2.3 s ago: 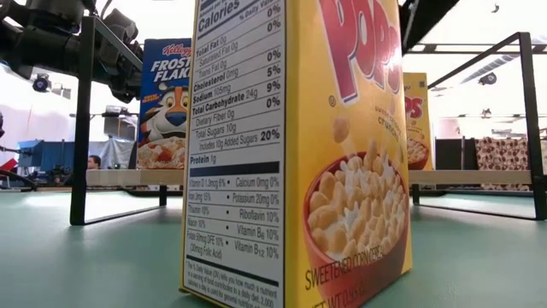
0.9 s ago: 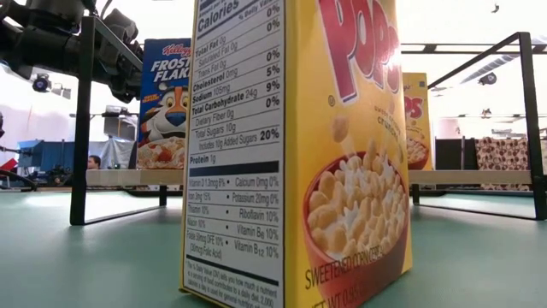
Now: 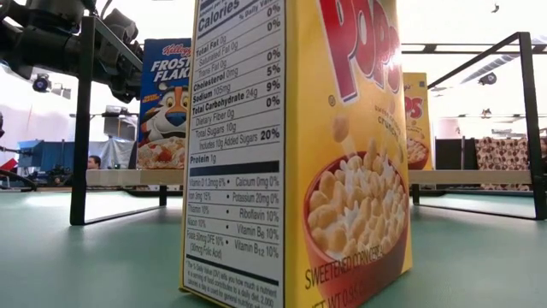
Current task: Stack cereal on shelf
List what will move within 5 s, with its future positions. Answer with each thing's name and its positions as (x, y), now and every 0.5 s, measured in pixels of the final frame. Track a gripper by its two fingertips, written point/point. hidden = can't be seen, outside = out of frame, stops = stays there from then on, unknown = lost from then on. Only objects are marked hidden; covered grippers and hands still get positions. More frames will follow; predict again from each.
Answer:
yellow Corn Pops cereal box: (297, 141) (308, 141) (377, 98) (425, 58) (440, 85) (441, 95) (435, 99) (429, 103) (425, 106) stops
right gripper: outside (393, 15)/(329, 21) (413, 15)/(375, 25) (437, 13)/(415, 24) (451, 51)/(427, 58) (452, 67)/(428, 72) (447, 65)/(424, 70) (439, 67)/(418, 71) (429, 52)/(404, 54) outside outside

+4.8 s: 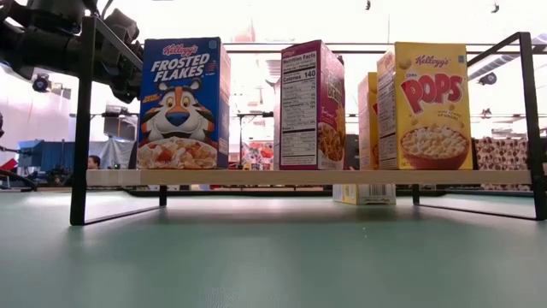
purple Raisin Bran cereal box: (312, 107) (312, 107) (312, 107) (317, 107) (322, 108) stops
right gripper: outside (356, 21)/(318, 30) (325, 56)/(287, 53) (322, 63)/(292, 60) (320, 69)/(298, 66) (313, 67)/(297, 64) (297, 51)/(287, 48) (281, 36)/(278, 33) (330, 26)/(327, 24) (359, 65)/(344, 60) (361, 99)/(338, 96)

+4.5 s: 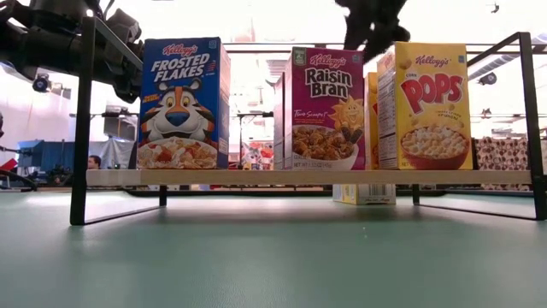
right gripper: (359, 65)/(344, 60) (361, 99)/(338, 96) (362, 133)/(332, 132) (369, 161)/(332, 161) (373, 174)/(335, 174) (373, 171)/(337, 171) (368, 170)/(337, 171) (372, 167)/(339, 167) (373, 170)/(341, 170) (372, 173)/(342, 173) (371, 166)/(341, 166)

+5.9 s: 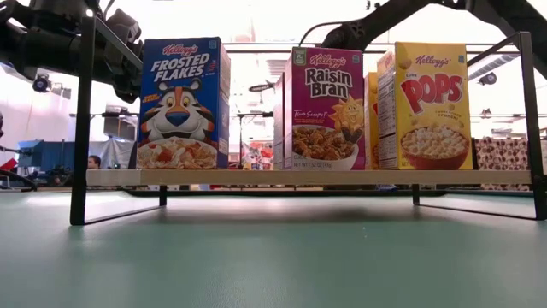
yellow Corn Pops cereal box: (361, 156) hidden hidden hidden hidden hidden hidden hidden hidden (383, 154) (389, 160)
right gripper: (368, 152)/(340, 154) (361, 134)/(335, 134) (355, 114)/(332, 114) (354, 102)/(335, 102) (364, 105)/(345, 105) (382, 113)/(363, 113) (392, 115)/(373, 115) (393, 120)/(374, 120) (395, 133)/(376, 133) (397, 145)/(378, 145) (401, 151)/(382, 151)

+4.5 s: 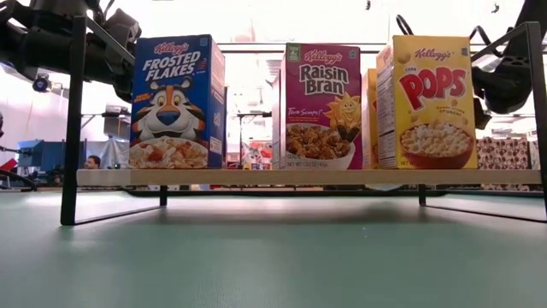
yellow Corn Pops cereal box: (383, 154) (389, 160) (390, 163) stops
right gripper: (397, 145)/(378, 145) (401, 151)/(382, 151) (403, 154)/(383, 154) (410, 153)/(381, 153) (432, 149)/(398, 149) (419, 124)/(385, 124) (406, 115)/(372, 115) (407, 125)/(373, 125) (408, 135)/(374, 135) (409, 145)/(374, 145) (406, 147)/(380, 147)

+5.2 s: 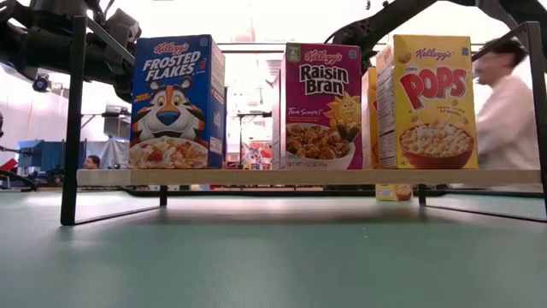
yellow Corn Pops cereal box: (394, 164) (379, 157) hidden hidden hidden hidden hidden hidden hidden hidden hidden
right gripper: (404, 147)/(382, 147) (391, 139)/(368, 139) (388, 127)/(365, 127) (385, 115)/(361, 115) (388, 107)/(364, 107) (390, 101)/(366, 101) (391, 99)/(367, 99) (402, 96)/(378, 96) (408, 97)/(383, 97) (411, 98)/(385, 98) (412, 99)/(380, 99)

